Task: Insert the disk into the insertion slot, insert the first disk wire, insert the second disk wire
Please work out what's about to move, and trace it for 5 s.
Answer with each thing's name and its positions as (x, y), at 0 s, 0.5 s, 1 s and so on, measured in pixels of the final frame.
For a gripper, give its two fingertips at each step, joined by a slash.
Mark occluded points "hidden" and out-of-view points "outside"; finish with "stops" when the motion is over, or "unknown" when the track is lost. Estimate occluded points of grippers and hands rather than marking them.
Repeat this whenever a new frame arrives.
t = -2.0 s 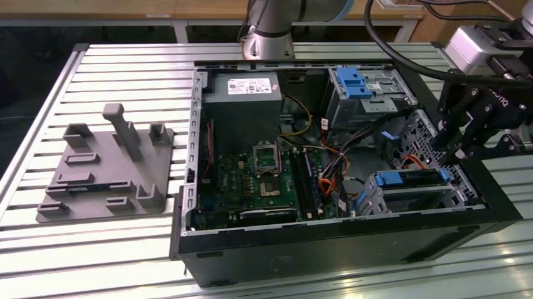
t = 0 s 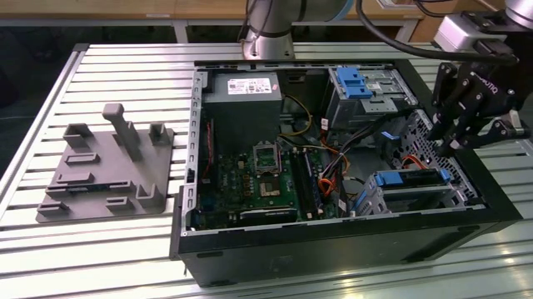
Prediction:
gripper: (432, 141)/(441, 155) (432, 142)/(443, 155) (436, 146)/(447, 158) (435, 149)/(447, 160) (428, 146)/(440, 158) (426, 142)/(436, 153) (418, 138)/(428, 148) (409, 133)/(419, 142) (404, 132)/(414, 141) (402, 134)/(413, 143) (391, 133)/(402, 141)

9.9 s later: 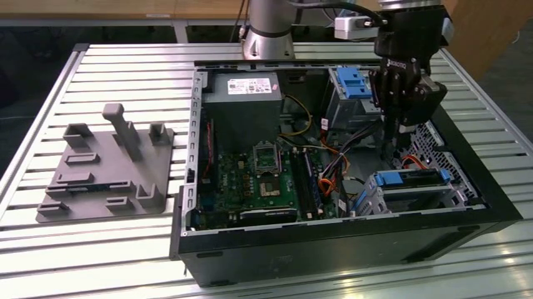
blue SATA cable connector: (391, 139) (391, 139) (392, 140) (392, 141) (393, 142) (394, 143) (395, 145) (395, 146) (397, 146) (400, 147) (402, 147)
gripper: (388, 140)/(398, 147) (389, 141)/(399, 148) (389, 142)/(399, 149) (391, 144)/(398, 149) (391, 145)/(398, 150) (392, 146)/(398, 151) (394, 149)/(396, 150) (395, 150)/(397, 152) (396, 150)/(398, 152) (398, 150)/(400, 152) (403, 150)/(405, 152)

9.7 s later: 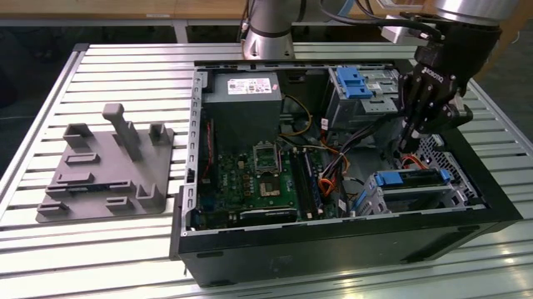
blue SATA cable connector: (406, 147) (407, 149) (409, 152) (410, 155) (409, 156) (409, 156) (410, 157) (412, 156) stops
gripper: (404, 147)/(406, 149) (406, 149)/(407, 151) (408, 154)/(409, 156) (408, 156)/(409, 158) (406, 155)/(408, 157) (407, 156)/(408, 158) (408, 156)/(409, 159) stops

